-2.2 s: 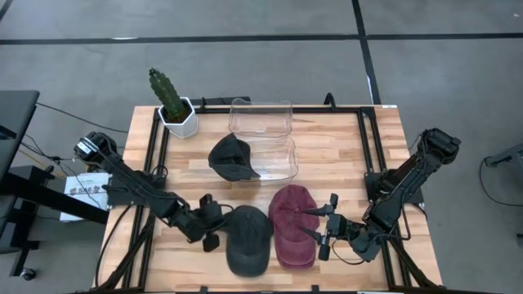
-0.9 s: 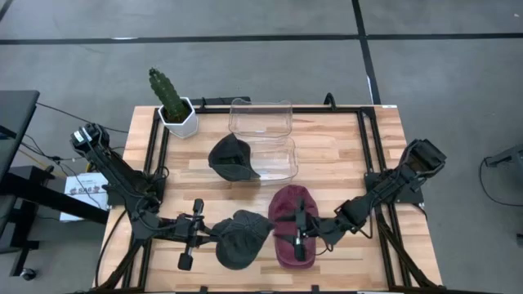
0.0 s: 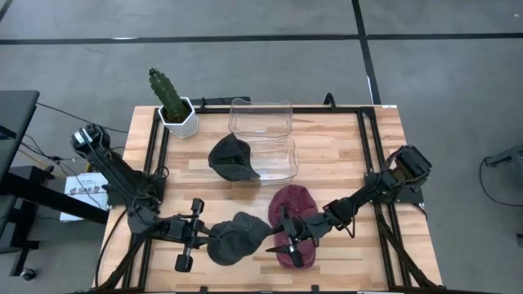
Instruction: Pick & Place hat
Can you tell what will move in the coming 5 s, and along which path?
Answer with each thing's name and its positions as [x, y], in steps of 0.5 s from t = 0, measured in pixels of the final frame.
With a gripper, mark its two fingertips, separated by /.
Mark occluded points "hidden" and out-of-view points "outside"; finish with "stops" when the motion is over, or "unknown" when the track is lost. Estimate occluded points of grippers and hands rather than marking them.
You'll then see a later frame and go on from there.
dark gray baseball cap: [238, 238] [242, 236] [246, 234] [249, 232] [258, 237] [274, 248] [278, 250] [280, 250] [280, 240] [275, 225] [279, 215]
robot's left gripper: [222, 240]/[222, 240] [224, 240]/[224, 240] [229, 234]/[229, 234] [230, 231]/[230, 232] [231, 237]/[229, 245] [228, 241]/[226, 251] [247, 249]/[244, 259] [245, 259]/[241, 268] [254, 243]/[250, 252] [254, 226]/[254, 227] [253, 218]/[253, 218]
robot's right gripper: [266, 251]/[263, 237] [266, 251]/[263, 237] [265, 250]/[262, 239] [264, 246]/[264, 246] [267, 251]/[267, 251] [290, 267]/[290, 267] [287, 264]/[287, 264] [290, 264]/[290, 264] [283, 252]/[283, 252] [276, 232]/[275, 230] [280, 217]/[280, 210]

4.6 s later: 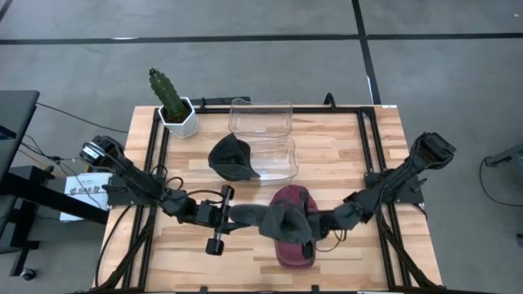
dark gray baseball cap: [274, 221] [280, 212] [268, 176] [261, 191] [265, 194] [259, 167] [257, 160] [255, 153] [256, 152] [259, 156] [258, 158]
robot's left gripper: [251, 223]/[251, 224] [253, 213]/[253, 214] [235, 189]/[235, 190] [233, 202]/[233, 202] [233, 203]/[233, 203] [232, 182]/[233, 183] [228, 153]/[228, 154] [239, 162]/[239, 163] [240, 164]/[240, 165] [240, 169]/[240, 170] [240, 169]/[240, 170]
robot's right gripper: [276, 226]/[275, 224] [282, 218]/[283, 209] [293, 222]/[295, 212] [299, 172]/[307, 163] [295, 129]/[305, 123] [316, 95]/[325, 92] [302, 87]/[311, 84] [284, 103]/[292, 100] [280, 121]/[288, 115] [284, 108]/[292, 103] [317, 90]/[326, 88]

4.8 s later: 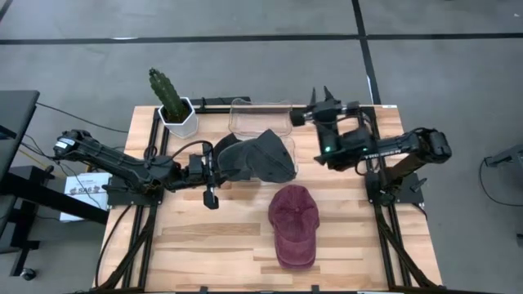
dark gray baseball cap: [259, 158] [257, 158] [255, 160] [256, 169] [257, 177] [259, 178] [260, 179] [261, 180] [261, 180] [261, 179] [260, 172]
robot's left gripper: [240, 169]/[240, 170] [239, 169]/[239, 169] [235, 169]/[235, 170] [234, 173]/[234, 174] [240, 184]/[240, 185] [240, 184]/[240, 185] [241, 185]/[241, 186] [241, 185]/[241, 186] [242, 186]/[242, 186] [242, 186]/[242, 186] [243, 181]/[243, 182]
robot's right gripper: [314, 89]/[322, 87] [311, 105]/[319, 102] [304, 136]/[310, 130] [299, 192]/[300, 183] [290, 195]/[291, 185] [297, 217]/[298, 208] [293, 226]/[294, 216] [294, 224]/[297, 209] [293, 223]/[297, 208] [294, 217]/[299, 203] [286, 202]/[287, 199]

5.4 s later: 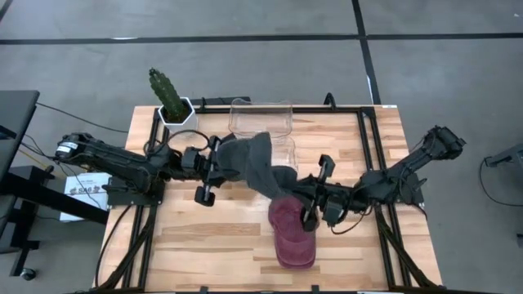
dark gray baseball cap: [258, 165] [251, 117] [271, 120] [282, 127] [286, 131] [282, 135] [268, 142] [243, 153] [233, 159] stops
robot's left gripper: [240, 167]/[240, 172] [228, 130]/[228, 140] [229, 123]/[231, 131] [230, 124]/[232, 132] [230, 129]/[232, 136] [217, 131]/[219, 139] [213, 138]/[215, 145] [214, 139]/[215, 146] [215, 139]/[216, 146] [220, 140]/[222, 146] [225, 142]/[226, 149]
robot's right gripper: [281, 185]/[281, 185] [277, 114]/[277, 114] [282, 95]/[282, 95] [278, 114]/[278, 114] [285, 121]/[285, 121] [288, 123]/[288, 123] [270, 130]/[270, 130] [248, 153]/[248, 153] [241, 169]/[241, 169] [241, 177]/[241, 176] [242, 174]/[242, 170]

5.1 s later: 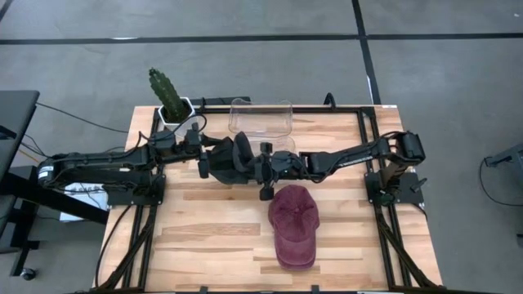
robot's left gripper: [225, 142]/[226, 149] [225, 142]/[227, 148] [228, 158]/[228, 165] [232, 180]/[231, 187] stops
robot's right gripper: [245, 174]/[245, 169] [257, 180]/[257, 174] [293, 186]/[295, 180] [315, 203]/[317, 199] [314, 201]/[316, 197] [306, 205]/[308, 201] [309, 203]/[311, 199] [310, 197]/[310, 197] [308, 198]/[308, 198] [309, 199]/[314, 189] [307, 200]/[312, 190]

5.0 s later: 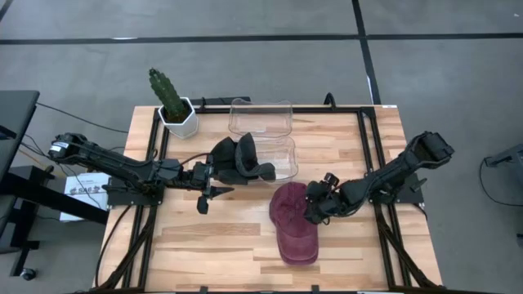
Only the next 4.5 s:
maroon baseball cap: [295, 222] [294, 222] [293, 220] [296, 212] [299, 216] [298, 213] [295, 210] [287, 205] stops
robot's left gripper: [235, 181]/[234, 189] [235, 181]/[234, 189] [233, 192]/[231, 200] [264, 197]/[262, 206] [276, 199]/[275, 207] [273, 204]/[272, 212] [276, 198]/[275, 207] [276, 197]/[276, 206] [275, 201]/[275, 201] [259, 204]/[259, 205]
robot's right gripper: [307, 200]/[312, 190] [306, 195]/[306, 195] [306, 201]/[306, 201] [308, 185]/[308, 185] [311, 191]/[311, 191] [321, 190]/[321, 190] [310, 179]/[310, 179] [296, 172]/[296, 172] [296, 179]/[296, 179] [305, 191]/[305, 191]

